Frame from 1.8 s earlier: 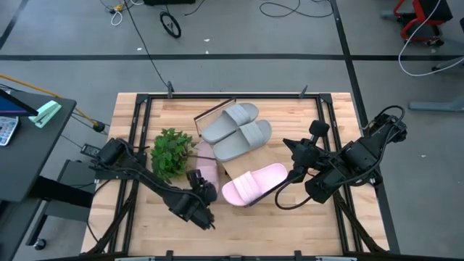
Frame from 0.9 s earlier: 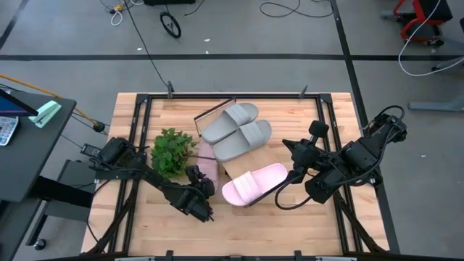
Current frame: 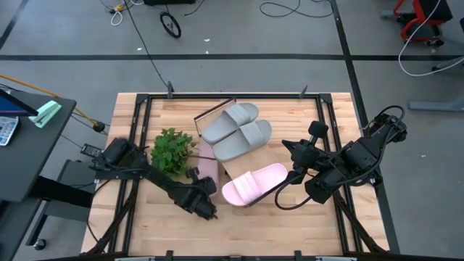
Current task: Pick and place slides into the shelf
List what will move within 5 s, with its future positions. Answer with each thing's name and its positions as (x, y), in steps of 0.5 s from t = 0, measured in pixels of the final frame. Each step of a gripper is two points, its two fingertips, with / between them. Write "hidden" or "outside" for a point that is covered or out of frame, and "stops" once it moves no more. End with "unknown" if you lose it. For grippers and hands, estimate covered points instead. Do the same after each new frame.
pink slide sandal: (208, 168) (208, 169) (208, 170) (208, 170) (208, 170) (208, 170) (207, 174) (203, 187) (200, 208) (200, 224) (209, 215)
robot's left gripper: (206, 185)/(206, 185) (206, 190)/(206, 191) (208, 184)/(210, 189) (212, 178)/(215, 188) (212, 177)/(214, 185) (212, 182)/(213, 182) (209, 189)/(209, 189) (199, 197)/(199, 197) (193, 210)/(193, 210) (193, 224)/(193, 224) (189, 224)/(189, 224)

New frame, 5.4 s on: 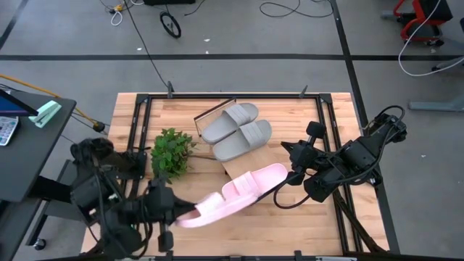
pink slide sandal: (217, 207) (234, 177) (250, 157) (249, 162) (246, 160) stops
robot's left gripper: (197, 203)/(197, 203) (212, 171)/(212, 171) (229, 152)/(229, 152) (239, 156)/(239, 156) (237, 156)/(237, 156) (234, 153)/(234, 153) (232, 156)/(232, 156) (229, 155)/(229, 155) (227, 157)/(227, 157) (227, 161)/(227, 161) (223, 157)/(223, 161)
robot's right gripper: (282, 142)/(282, 142) (282, 152)/(282, 152) (300, 164)/(300, 164) (300, 161)/(300, 161) (298, 159)/(298, 159) stops

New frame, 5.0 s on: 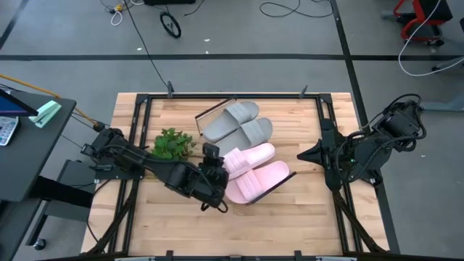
robot's left gripper: (223, 157)/(223, 161) (212, 152)/(215, 156) (214, 183)/(214, 188) (206, 174)/(211, 178) (206, 190)/(209, 190) (214, 192)/(215, 192) (223, 228)/(223, 228) (253, 221)/(252, 222) (248, 241)/(248, 241) (191, 189)/(190, 189) (202, 178)/(200, 176)
robot's right gripper: (297, 158)/(297, 158) (298, 158)/(298, 158) (298, 158)/(298, 158) (298, 158)/(298, 158) (298, 158)/(298, 158) (298, 158)/(297, 158) (298, 159)/(298, 158) (298, 160)/(298, 160) (303, 172)/(303, 171) (298, 175)/(298, 175) (291, 166)/(291, 166)

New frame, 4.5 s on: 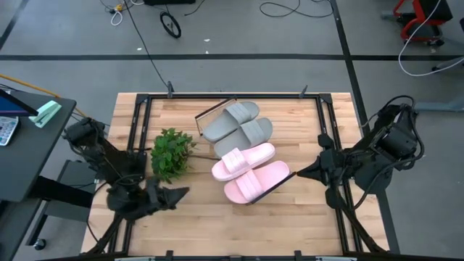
robot's left gripper: (191, 189)/(190, 189) (202, 178)/(200, 176) (214, 179)/(213, 171) (220, 173)/(219, 167) (220, 170)/(220, 169) (219, 172)/(220, 171) (218, 168)/(218, 167) (220, 171)/(220, 170) (225, 170)/(226, 169) (224, 170)/(225, 170) (227, 166)/(228, 165)
robot's right gripper: (298, 175)/(298, 175) (291, 166)/(291, 166) stops

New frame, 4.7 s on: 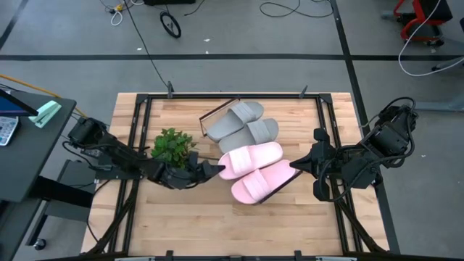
robot's left gripper: (225, 168)/(226, 167) (226, 169)/(227, 169) (226, 166)/(227, 166) (231, 168)/(232, 167) (229, 169)/(230, 169) (228, 170)/(231, 169) (227, 172)/(232, 170) (231, 172)/(232, 171) (232, 176)/(232, 176) (230, 180)/(231, 179) (230, 184)/(231, 183)

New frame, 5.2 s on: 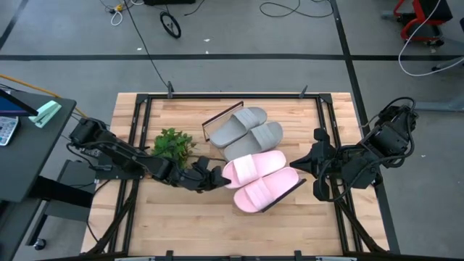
robot's left gripper: (230, 183)/(231, 182) (234, 186)/(236, 185) (234, 188)/(235, 187) (235, 190)/(236, 189) (234, 189)/(238, 188) (231, 192)/(237, 191) (215, 170)/(218, 170) (244, 165)/(244, 165) (245, 173)/(246, 174) stops

